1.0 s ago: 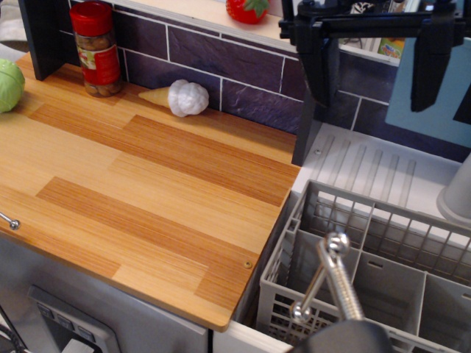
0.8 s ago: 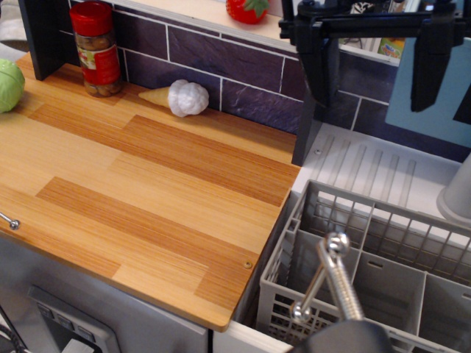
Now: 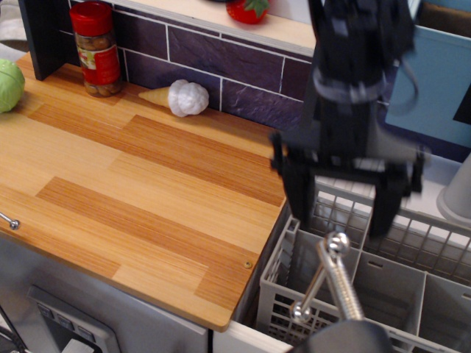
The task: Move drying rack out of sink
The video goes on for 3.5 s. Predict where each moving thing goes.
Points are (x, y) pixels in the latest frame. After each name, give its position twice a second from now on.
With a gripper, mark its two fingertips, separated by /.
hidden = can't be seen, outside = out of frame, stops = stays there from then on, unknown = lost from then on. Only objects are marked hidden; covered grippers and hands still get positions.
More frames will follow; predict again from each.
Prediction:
gray plastic drying rack: (414, 309) (414, 309) (414, 309) (415, 309) (417, 282) (407, 214) (287, 146) (179, 131)
black robot gripper: (303, 224)/(377, 238) (313, 274)/(376, 289) (324, 307)/(375, 322) (338, 307)/(359, 314) (345, 271)/(361, 276) (318, 173)/(336, 178) (191, 93)/(210, 99) (103, 90)/(119, 95)

